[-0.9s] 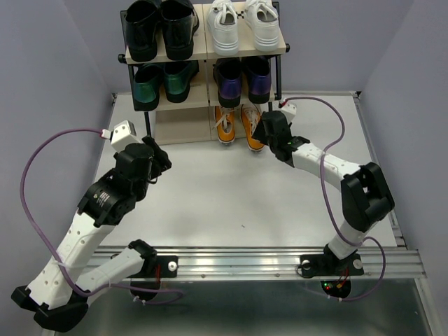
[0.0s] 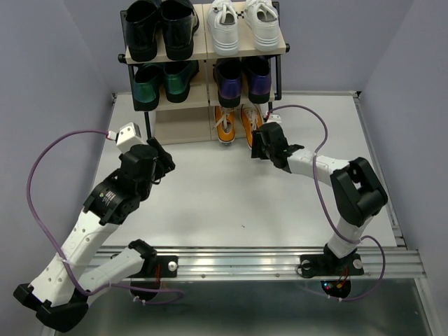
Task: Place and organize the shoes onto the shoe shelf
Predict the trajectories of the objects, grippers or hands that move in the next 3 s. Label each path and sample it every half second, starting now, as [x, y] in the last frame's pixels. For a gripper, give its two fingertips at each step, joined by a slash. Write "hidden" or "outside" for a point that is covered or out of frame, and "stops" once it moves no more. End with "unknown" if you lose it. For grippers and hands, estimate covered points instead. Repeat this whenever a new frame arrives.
robot's left gripper: [154, 162]/[170, 155] [154, 163]/[170, 155] [150, 164]/[166, 156] [148, 164]/[165, 156] [148, 164]/[165, 156] [146, 167]/[163, 159] [146, 167]/[162, 159]
robot's right gripper: [253, 150]/[266, 150] [253, 147]/[261, 147] [251, 137]/[258, 137] [249, 142]/[262, 143] [232, 153]/[243, 154] [225, 145]/[234, 146] [226, 149]/[237, 151]

